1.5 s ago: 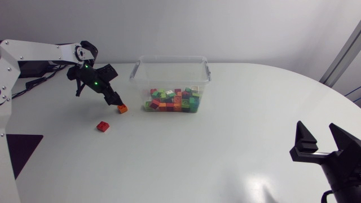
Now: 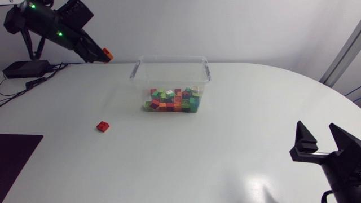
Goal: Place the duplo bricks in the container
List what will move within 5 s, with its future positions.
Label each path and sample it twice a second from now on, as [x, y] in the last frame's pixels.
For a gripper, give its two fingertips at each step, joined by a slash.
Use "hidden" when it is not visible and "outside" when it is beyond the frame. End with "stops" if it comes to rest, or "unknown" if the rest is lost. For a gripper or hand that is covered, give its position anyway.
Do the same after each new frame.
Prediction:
orange duplo brick: [107, 55] [124, 71] [140, 87] [151, 97] stops
red duplo brick: [103, 126] [103, 126] [103, 126] [103, 126] [103, 126] [103, 126] [99, 129] [114, 88] [147, 56] [163, 57] [161, 89]
robot's left gripper: [105, 59]/[109, 64] [147, 46]/[153, 49] [146, 54]/[161, 61] [70, 55]/[90, 67] [86, 108]/[102, 120] [96, 120]/[109, 130] [102, 125]/[107, 129] [112, 73]/[118, 78] [149, 54]/[156, 57] [164, 48]/[172, 50] [115, 35]/[137, 41]

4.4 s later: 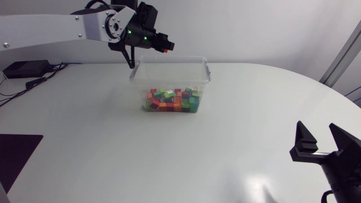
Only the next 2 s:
red duplo brick: [164, 48] [161, 89] stops
robot's left gripper: [162, 44]/[169, 47] [132, 43]/[152, 49] [46, 39]/[76, 46] [26, 71]/[62, 78] [31, 99]/[66, 104]

